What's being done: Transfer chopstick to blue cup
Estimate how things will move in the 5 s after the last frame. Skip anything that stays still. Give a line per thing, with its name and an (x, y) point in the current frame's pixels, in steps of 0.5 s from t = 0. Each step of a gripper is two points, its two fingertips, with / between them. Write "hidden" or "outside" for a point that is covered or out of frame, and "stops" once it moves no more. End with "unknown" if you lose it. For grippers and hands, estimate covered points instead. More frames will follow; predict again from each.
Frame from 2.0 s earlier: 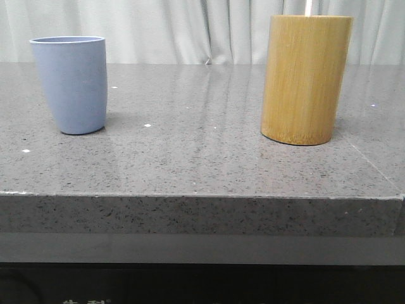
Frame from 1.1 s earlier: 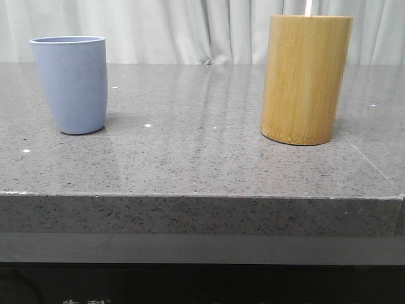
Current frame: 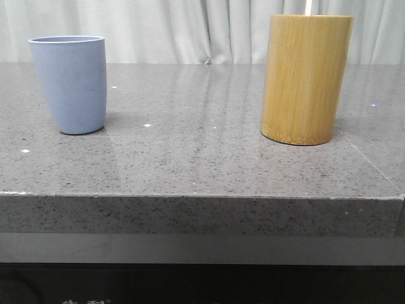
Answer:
blue cup: (72, 84) (72, 84) (72, 84) (72, 84) (72, 84) (72, 84) (75, 74) (78, 61) (164, 59) (183, 81) (191, 89)
black gripper: outside outside outside outside outside (79, 44)/(125, 52) (89, 47)/(120, 52) (101, 51)/(113, 53) (183, 43)/(198, 45) (188, 38)/(217, 43) outside

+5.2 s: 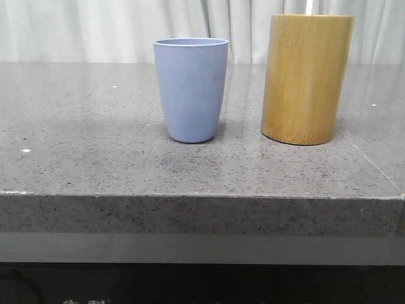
pale pink chopstick: (308, 9) (308, 9) (308, 9) (308, 9) (307, 9) (308, 6) (314, 2) hidden (191, 22) (182, 23) (190, 23)

